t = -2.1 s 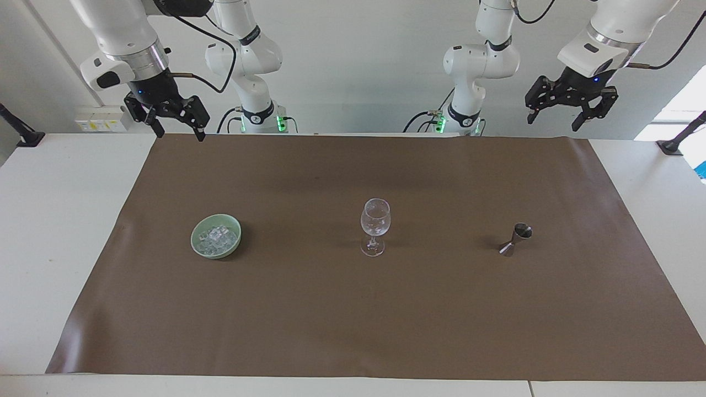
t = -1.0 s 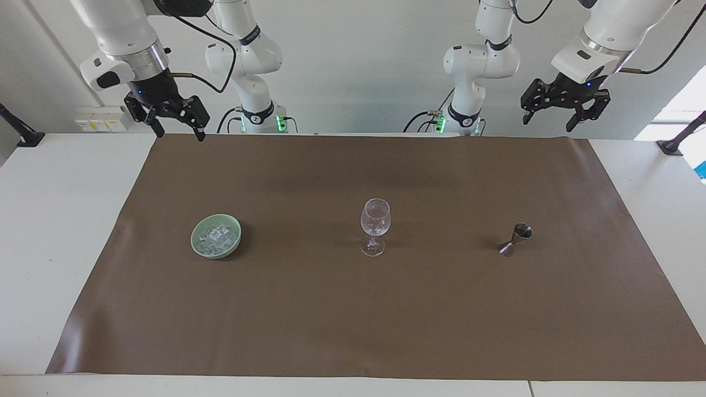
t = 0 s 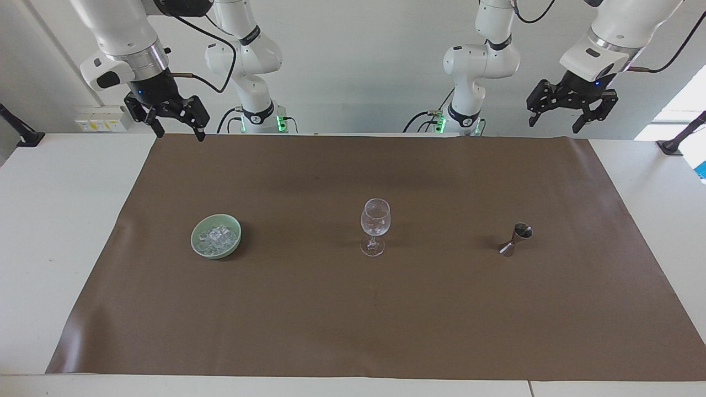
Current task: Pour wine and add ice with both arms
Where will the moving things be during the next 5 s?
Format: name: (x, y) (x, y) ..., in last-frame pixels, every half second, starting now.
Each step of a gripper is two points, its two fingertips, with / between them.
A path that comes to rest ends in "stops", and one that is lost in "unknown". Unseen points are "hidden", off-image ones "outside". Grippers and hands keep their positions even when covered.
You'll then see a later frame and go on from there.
robot's left gripper: (534, 124)/(574, 130) (534, 124)/(575, 130) (533, 125)/(573, 131) (532, 125)/(572, 131) (532, 126)/(573, 131) (534, 129)/(575, 134) (540, 144)/(582, 149) (553, 164)/(595, 168) (556, 171)/(598, 175) (565, 171)/(607, 174) (576, 176)/(618, 178)

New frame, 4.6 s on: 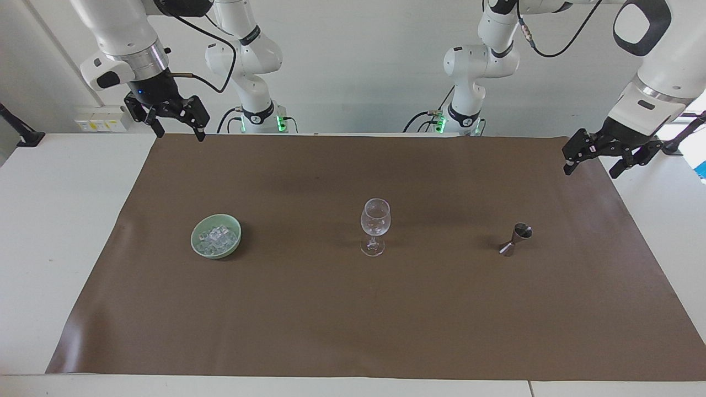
robot's left gripper: (570, 172)/(613, 175) (580, 180)/(620, 181) (576, 201)/(606, 194) (577, 215)/(593, 198) (578, 224)/(582, 200) (576, 226)/(575, 200) (589, 230)/(579, 201) (584, 240)/(568, 209) (567, 245)/(551, 215) (541, 241)/(526, 214) (536, 244)/(519, 218)

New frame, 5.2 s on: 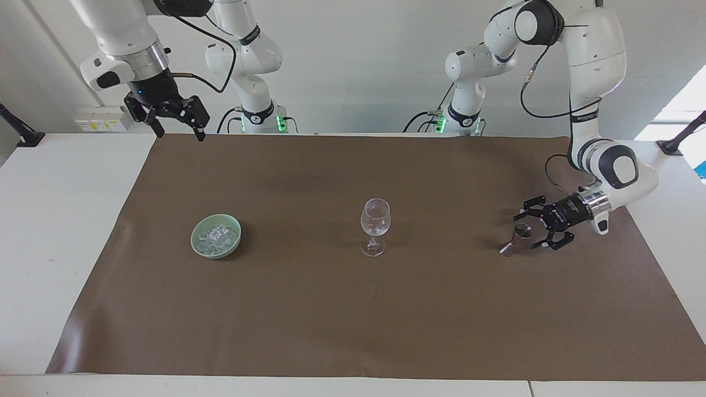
metal jigger: (515, 239) (515, 239) (515, 239) (515, 239) (515, 239) (515, 239) (515, 239) (513, 237) (506, 231) (498, 225) (485, 219)
robot's left gripper: (533, 247)/(516, 221) (529, 249)/(511, 225) (527, 251)/(508, 226) (522, 253)/(506, 232) (521, 253)/(505, 234) (515, 251)/(505, 239) (513, 249)/(508, 243) (511, 247)/(507, 242) (502, 242)/(498, 236) (496, 235)/(492, 228) (483, 230)/(479, 223)

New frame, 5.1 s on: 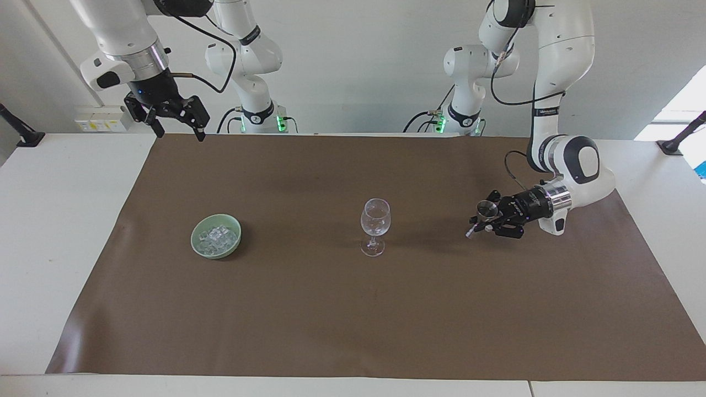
metal jigger: (481, 217) (460, 213) (438, 208) (422, 204) (413, 204) (410, 209) (407, 211) stops
robot's left gripper: (477, 229)/(473, 223) (456, 224)/(452, 217) (433, 221)/(430, 214) (418, 214)/(415, 208) (406, 215)/(403, 209) (411, 221)/(408, 216) (406, 222)/(403, 218) stops

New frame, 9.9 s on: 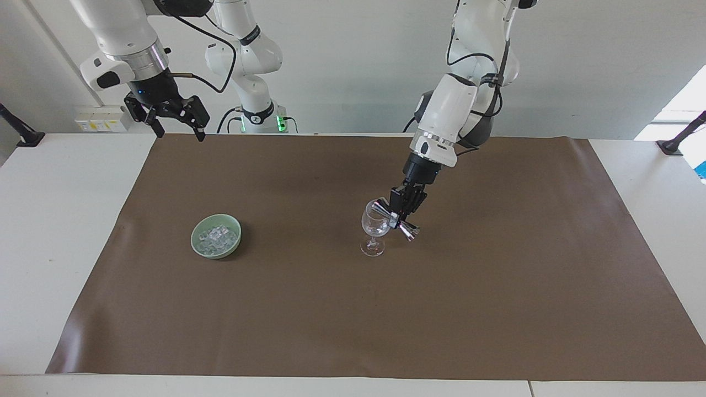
metal jigger: (395, 218) (395, 217) (397, 215) (411, 220) (444, 225) (474, 225) (504, 228) (519, 240) (527, 247) stops
robot's left gripper: (393, 227)/(397, 227) (393, 226)/(397, 226) (394, 225)/(397, 224) (409, 229)/(410, 227) (444, 237)/(441, 233) (475, 237)/(470, 232) (501, 240)/(495, 234) (515, 253)/(509, 246) (526, 261)/(519, 255) stops

